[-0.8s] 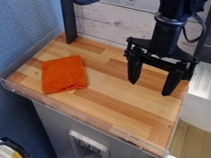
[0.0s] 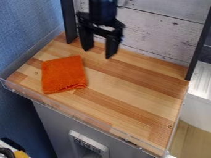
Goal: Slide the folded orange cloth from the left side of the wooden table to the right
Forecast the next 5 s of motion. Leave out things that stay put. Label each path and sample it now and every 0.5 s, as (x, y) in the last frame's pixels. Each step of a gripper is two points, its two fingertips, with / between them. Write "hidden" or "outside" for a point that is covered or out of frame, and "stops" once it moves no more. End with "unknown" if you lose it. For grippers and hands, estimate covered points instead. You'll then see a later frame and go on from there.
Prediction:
folded orange cloth: (64, 75) (64, 75) (64, 75) (64, 75) (64, 75) (66, 77) (77, 83) (104, 90) (121, 95) (123, 101) (124, 105)
black robot gripper: (86, 50)/(108, 58) (74, 42)/(90, 49) (62, 34)/(72, 39) (63, 55)/(67, 57) (66, 70)/(69, 71) (69, 74)/(72, 75) (80, 81)/(83, 82) (107, 88)/(110, 89) (123, 93)/(127, 94) (114, 87)/(126, 91) (108, 83)/(125, 89)

